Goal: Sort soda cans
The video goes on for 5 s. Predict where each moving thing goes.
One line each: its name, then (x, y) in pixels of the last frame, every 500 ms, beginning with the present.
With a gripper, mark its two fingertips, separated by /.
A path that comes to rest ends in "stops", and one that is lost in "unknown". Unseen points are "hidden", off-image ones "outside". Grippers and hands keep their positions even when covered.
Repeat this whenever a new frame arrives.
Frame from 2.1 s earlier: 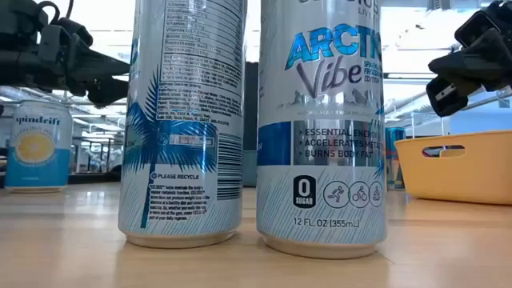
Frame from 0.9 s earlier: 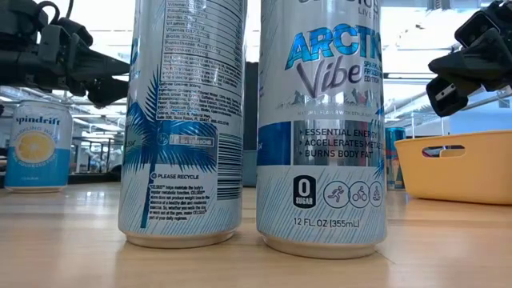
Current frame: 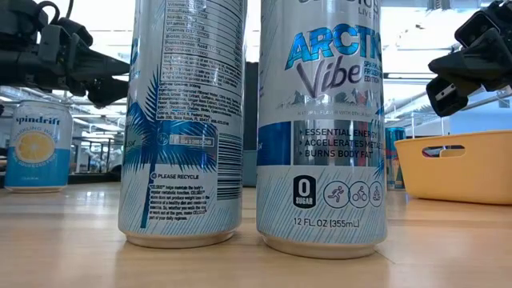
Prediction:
robot's left gripper: (143, 88)/(132, 70) (143, 88)/(132, 70) (143, 88)/(132, 70) (143, 89)/(135, 71) (144, 77)/(135, 57) (138, 33)/(135, 8) (144, 28)/outside (143, 49)/(170, 15) (57, 45)/(101, 4) outside outside

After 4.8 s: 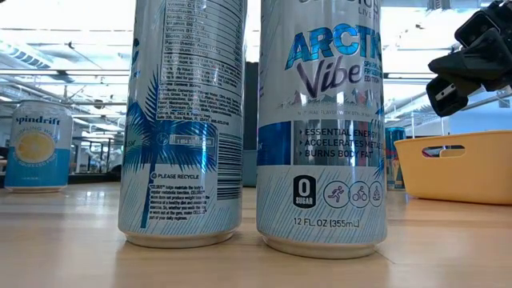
green plastic basket: hidden hidden hidden (4, 152) (32, 145) (59, 147) (78, 151) (82, 154) stops
robot's left gripper: outside outside outside outside (94, 157)/(94, 157) (151, 148)/(151, 148) (172, 147)/(173, 147) (169, 148)/(178, 147) (168, 117)/(183, 113) (170, 33)/(176, 23) (159, 1)/outside

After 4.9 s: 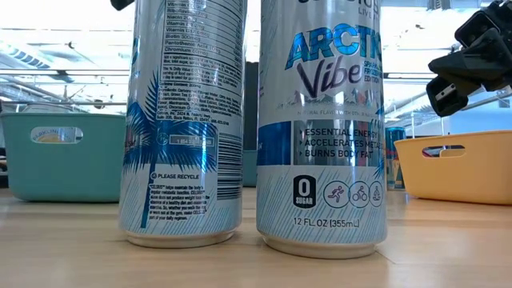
robot's left gripper: (159, 3)/outside (151, 9)/(148, 0) (147, 13)/(144, 4) (147, 13)/(144, 4) (148, 12)/(144, 4) (148, 12)/(144, 4) (148, 12)/(144, 4) (147, 13)/(144, 4) (135, 23)/(132, 16) stops
robot's right gripper: (429, 67)/(429, 67) (429, 67)/(429, 67) (429, 67)/(429, 67) (415, 70)/(415, 70) (399, 57)/(399, 57) (399, 46)/(399, 46) (344, 38)/(344, 38) (267, 89)/(267, 89) (250, 128)/(257, 130) (243, 153)/(252, 154) (264, 166)/(266, 165)

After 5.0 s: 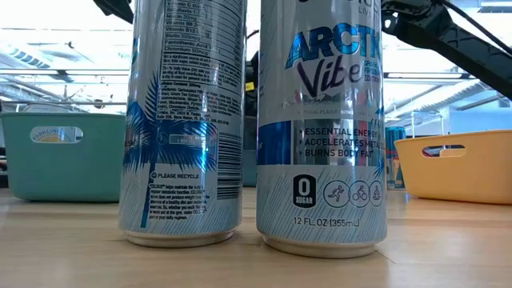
blue plastic basket: (251, 166) (252, 149) (254, 133) (259, 130) (263, 132) (262, 145) (257, 157) (253, 161) stops
robot's left gripper: (136, 23)/(132, 16) (136, 23)/(132, 16) (136, 23)/(132, 16) (136, 23)/(132, 16) (143, 17)/(140, 9) stops
robot's right gripper: (264, 166)/(266, 165) (282, 153)/(282, 153) (310, 111)/(310, 111) (325, 99)/(325, 99) (363, 122)/(363, 122) (330, 133)/(330, 133) (298, 143)/(298, 143) (288, 155)/(287, 155) (288, 155)/(283, 153) (289, 130)/(278, 126) (305, 59)/(307, 62)

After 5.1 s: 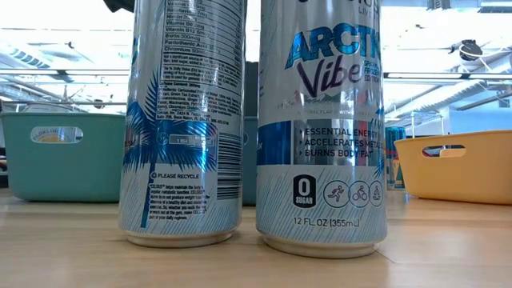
yellow plastic basket: (466, 167) (466, 167) (466, 167) (466, 167) (457, 167) (436, 167) (425, 164) (415, 161) (406, 159) (406, 162) (405, 163)
robot's left gripper: (147, 16)/(144, 8) (148, 18)/(146, 11) (146, 20)/(143, 13) (144, 25)/(140, 20) stops
robot's right gripper: (318, 59)/(323, 64) (410, 100)/(422, 99) (422, 154)/(436, 154) (413, 161)/(425, 162) (411, 174)/(422, 175) (373, 173)/(373, 173) (342, 151)/(343, 151) (320, 160)/(321, 160) (326, 160)/(327, 160) (322, 159)/(329, 160) (324, 109)/(333, 112)

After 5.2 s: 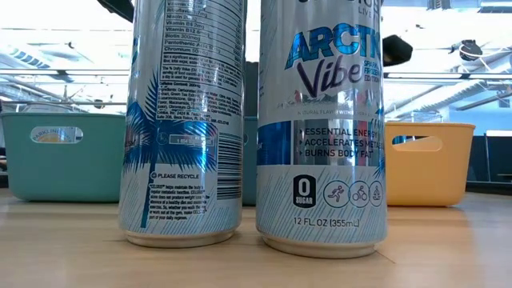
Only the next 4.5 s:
robot's left gripper: (141, 25)/(137, 19) (148, 19)/(144, 13) outside outside outside outside outside stops
robot's right gripper: (326, 83)/(333, 87) (342, 79)/(345, 82) (342, 83)/(347, 87) (334, 85)/(352, 89) (325, 81)/(350, 89) (322, 80)/(347, 89) (318, 78)/(345, 89) stops

